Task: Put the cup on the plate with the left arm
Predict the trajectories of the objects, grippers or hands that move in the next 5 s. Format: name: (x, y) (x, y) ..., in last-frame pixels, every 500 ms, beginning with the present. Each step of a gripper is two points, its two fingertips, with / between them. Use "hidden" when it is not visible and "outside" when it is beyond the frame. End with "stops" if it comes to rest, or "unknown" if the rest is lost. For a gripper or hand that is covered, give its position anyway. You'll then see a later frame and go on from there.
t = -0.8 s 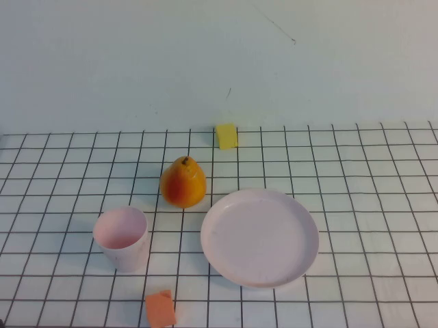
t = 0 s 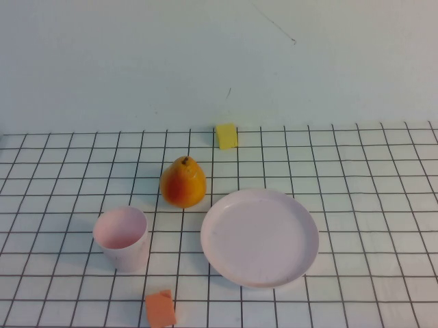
pink cup: (122, 238) (122, 238) (122, 238) (122, 238) (122, 238) (131, 237) (180, 229) (228, 221) (249, 218) (251, 219) (253, 220)
robot's left gripper: outside outside outside outside (59, 157)/(93, 160) (94, 196)/(117, 200) (146, 166)/(147, 166) (244, 160)/(245, 161) (244, 174)/(255, 180) (226, 65)/(228, 66) outside

